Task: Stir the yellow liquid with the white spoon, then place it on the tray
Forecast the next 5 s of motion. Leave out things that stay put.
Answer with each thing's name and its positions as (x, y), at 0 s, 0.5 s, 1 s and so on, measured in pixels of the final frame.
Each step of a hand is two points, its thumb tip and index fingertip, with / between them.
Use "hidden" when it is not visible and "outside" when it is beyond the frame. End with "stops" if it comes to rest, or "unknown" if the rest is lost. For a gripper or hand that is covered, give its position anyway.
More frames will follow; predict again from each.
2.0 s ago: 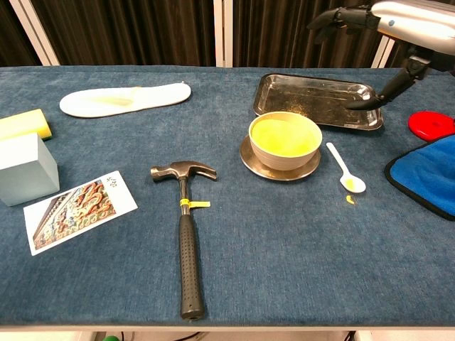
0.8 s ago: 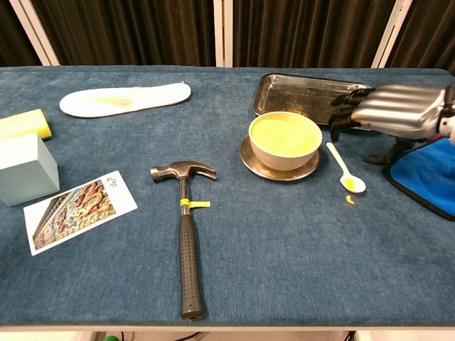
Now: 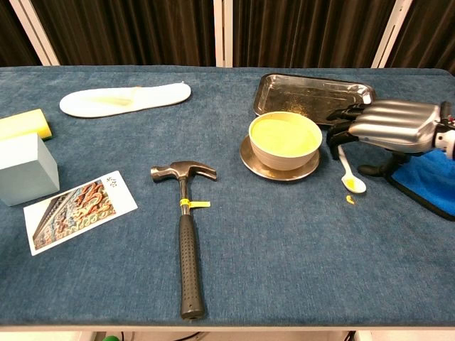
white plastic spoon: (350, 173) (355, 174) (353, 173) (350, 170) (373, 148) (334, 119) (302, 117) (293, 128) stops
five-fingered robot hand: (358, 170)/(336, 158) (363, 169)/(349, 163) (358, 170)/(346, 163) (355, 170)/(352, 166) (378, 146)/(375, 142) (343, 119)/(334, 115) (310, 112)/(300, 107) (310, 119)/(291, 109) (310, 124)/(294, 115) (306, 124)/(293, 117) (301, 124)/(294, 120)

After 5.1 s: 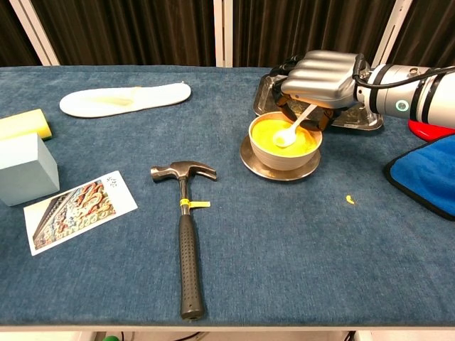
white plastic spoon: (293, 127) (291, 122) (299, 102) (297, 97) (289, 109) (288, 117) (294, 115) (298, 102) (292, 91) (283, 90) (284, 94)
five-fingered robot hand: (300, 124)/(295, 120) (299, 119)/(294, 116) (306, 93)/(299, 91) (301, 89)/(294, 87) (294, 100)/(287, 97) (295, 108)/(288, 104) (303, 108)/(296, 105) (308, 96)/(301, 92) (299, 83)/(292, 80) (287, 82)/(281, 79) (288, 87)/(281, 85)

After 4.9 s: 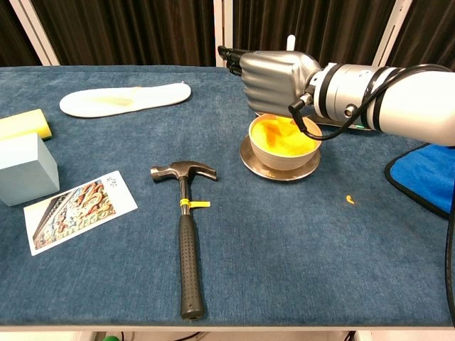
white plastic spoon: (284, 92) (284, 103) (279, 112) (292, 109) (296, 99) (288, 89) (278, 88) (283, 76) (283, 80) (284, 79) (288, 80)
five-fingered robot hand: (288, 85)/(282, 82) (287, 97)/(281, 94) (284, 104)/(277, 100) (301, 102)/(294, 98) (304, 91)/(297, 87) (293, 80)/(286, 77) (282, 81)/(275, 79) (287, 69)/(280, 67) (287, 72)/(280, 70) (287, 72)/(281, 70) (292, 72)/(286, 70)

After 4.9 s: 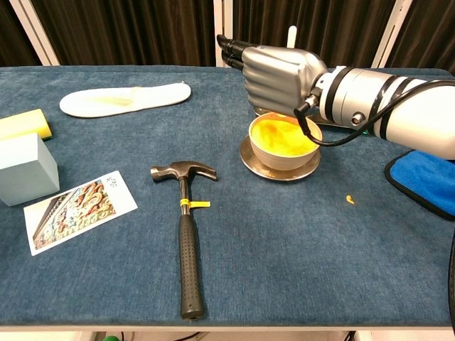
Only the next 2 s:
white plastic spoon: (285, 80) (299, 78) (326, 77) (319, 97) (317, 108)
five-fingered robot hand: (289, 73)/(282, 71) (306, 69)/(300, 66) (337, 77)/(332, 70) (331, 98)/(326, 90) (328, 110)/(315, 91)

